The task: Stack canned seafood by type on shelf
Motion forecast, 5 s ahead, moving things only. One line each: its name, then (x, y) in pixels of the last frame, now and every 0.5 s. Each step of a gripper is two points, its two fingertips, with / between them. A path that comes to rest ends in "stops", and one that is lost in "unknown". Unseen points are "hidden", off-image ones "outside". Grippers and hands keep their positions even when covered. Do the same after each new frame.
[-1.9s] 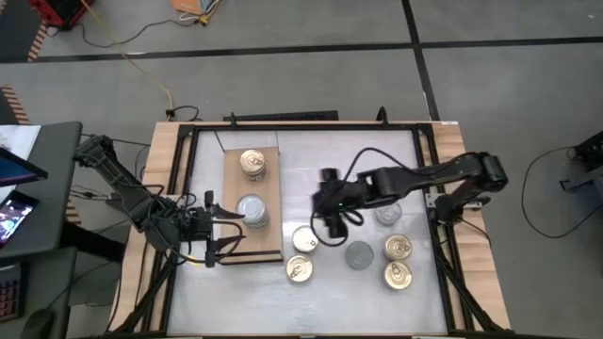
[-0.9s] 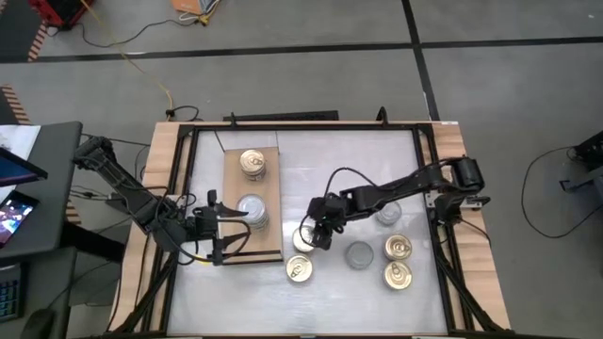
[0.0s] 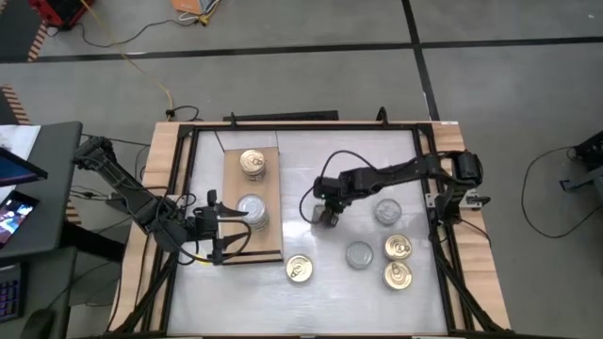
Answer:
gold pull-tab can: (322, 216) (327, 201) (328, 198) (329, 197) (329, 197) (329, 200) (331, 214) (318, 218) (312, 222) (315, 219) (312, 209)
robot's right gripper: (328, 206)/(329, 205) (336, 182)/(337, 179) (336, 207)/(335, 201) (334, 207)/(334, 203) (333, 212)/(332, 201) (334, 212)/(333, 207) (335, 222)/(335, 220) (333, 227)/(332, 223) (308, 227)/(305, 207) (316, 230)/(311, 212) (312, 216)/(310, 205)

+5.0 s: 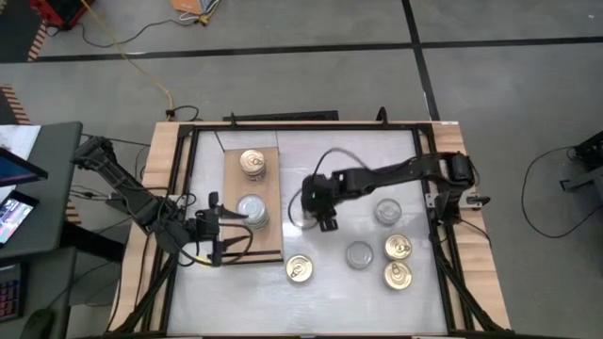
gold pull-tab can: (312, 209) (291, 175) (283, 163) (279, 156) (276, 152) (281, 156) (285, 163) (284, 167) (284, 169) stops
robot's left gripper: (249, 218)/(250, 235) (231, 174)/(241, 187) (244, 171)/(251, 185) (246, 164)/(250, 177) (253, 160)/(250, 166) (273, 169)/(268, 169) (277, 170)/(269, 169) (281, 175)/(276, 173) stops
robot's right gripper: (312, 216)/(310, 205) (285, 179)/(285, 169) (275, 159)/(274, 149) (273, 145)/(273, 137) (273, 151)/(273, 145) (274, 156)/(274, 150) (275, 161)/(274, 156) (273, 168)/(270, 162) (272, 173)/(269, 166) stops

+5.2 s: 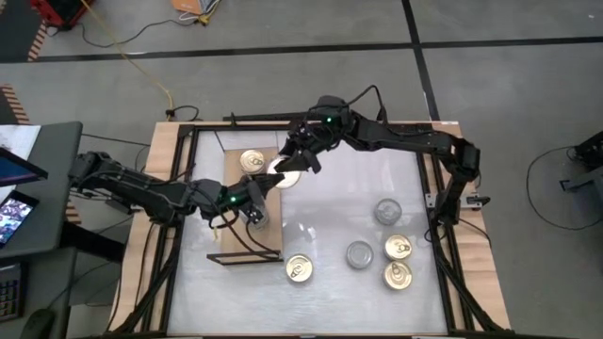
gold pull-tab can: (284, 172) (281, 173) (253, 153) (247, 152) (253, 151) (251, 152) stops
robot's left gripper: (283, 177)/(280, 175) (281, 177)/(277, 177) (255, 157)/(253, 163) (248, 150)/(246, 160) (255, 147)/(252, 157) (253, 150)/(250, 161) (253, 151)/(247, 166) (251, 152)/(246, 168) (252, 144)/(254, 162) (272, 209)/(264, 229) (267, 242)/(257, 261)
robot's right gripper: (277, 169)/(272, 161) (296, 145)/(291, 139) (308, 150)/(309, 140) (305, 170)/(305, 156) (320, 180)/(318, 163) (323, 180)/(322, 164) (322, 185)/(321, 168) (322, 183)/(321, 167) (322, 183)/(322, 167) (319, 190)/(319, 174) (311, 212)/(309, 195)

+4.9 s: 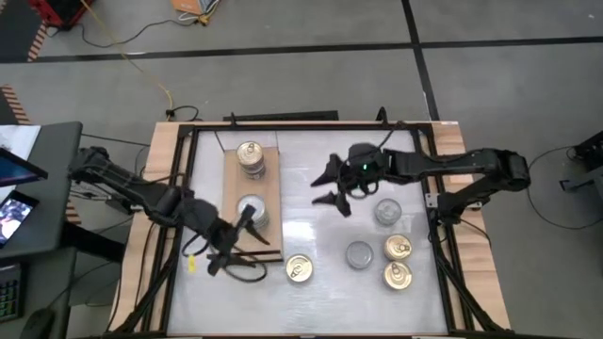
gold pull-tab can: (299, 268) (299, 268) (299, 268) (311, 251) (324, 214) (331, 202) (331, 204) (330, 213) (330, 218) stops
robot's left gripper: (268, 245)/(257, 264) (269, 226)/(263, 246) (270, 217)/(267, 238) (269, 218)/(266, 239) (269, 217)/(266, 238) (268, 215)/(266, 235) (267, 214)/(266, 235) (267, 214)/(266, 235) (267, 215)/(266, 235) (264, 218)/(262, 238) (258, 223)/(255, 242)
robot's right gripper: (312, 202)/(311, 186) (310, 250)/(311, 233) (301, 267)/(303, 249) (318, 241)/(324, 225) (335, 194)/(342, 179) (336, 222)/(338, 205) (336, 222)/(336, 210) (330, 232)/(330, 227) (331, 235)/(331, 230) (332, 234)/(332, 223) (327, 231)/(327, 212)

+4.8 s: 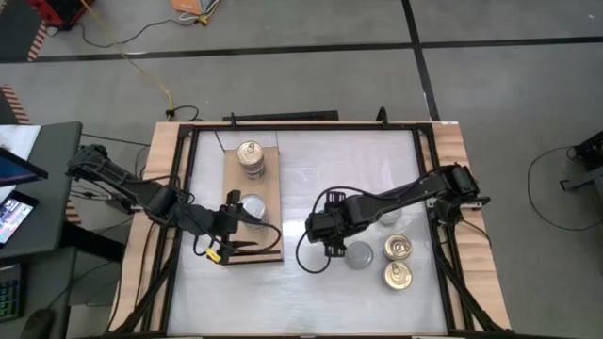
gold pull-tab can: (330, 218) hidden hidden hidden (298, 170) (262, 149) (247, 151) (249, 148) stops
robot's left gripper: (261, 223)/(258, 242) (258, 222)/(255, 241) (255, 219)/(254, 238) (257, 208)/(256, 227) (251, 171)/(253, 186) (231, 148)/(236, 162) (234, 156)/(234, 170) (243, 141)/(240, 154) (243, 142)/(241, 155) (242, 150)/(237, 163) (241, 151)/(237, 164)
robot's right gripper: (328, 234)/(329, 215) (325, 219)/(326, 201) (333, 230)/(334, 213) (331, 225)/(331, 214) (297, 170)/(300, 162) (260, 144)/(263, 140) (245, 147)/(250, 145) (247, 143)/(252, 141) (243, 142)/(248, 140) (244, 144)/(251, 142) (246, 141)/(255, 139)

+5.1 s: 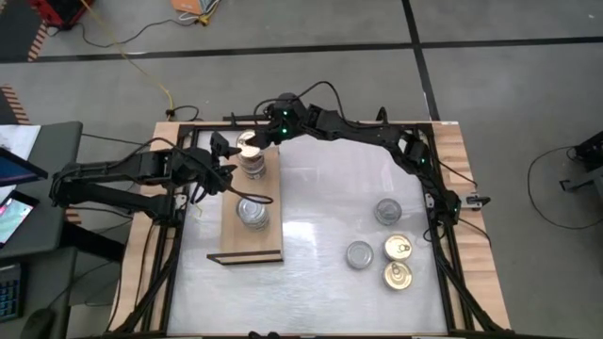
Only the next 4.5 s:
robot's left gripper: (241, 151)/(237, 164) (241, 151)/(237, 164) (241, 152)/(237, 166) (242, 153)/(238, 167) (243, 155)/(239, 168) (243, 156)/(239, 170) (243, 156)/(239, 170) (255, 170)/(253, 189) (264, 219)/(258, 239) (269, 243)/(261, 263)
robot's right gripper: (247, 142)/(256, 139) (248, 148)/(257, 144) (251, 152)/(261, 147) (251, 154)/(261, 148) (251, 155)/(261, 148) (253, 153)/(262, 148) (260, 152)/(269, 148) (299, 162)/(308, 148) (338, 197)/(344, 179) (351, 249)/(355, 231)

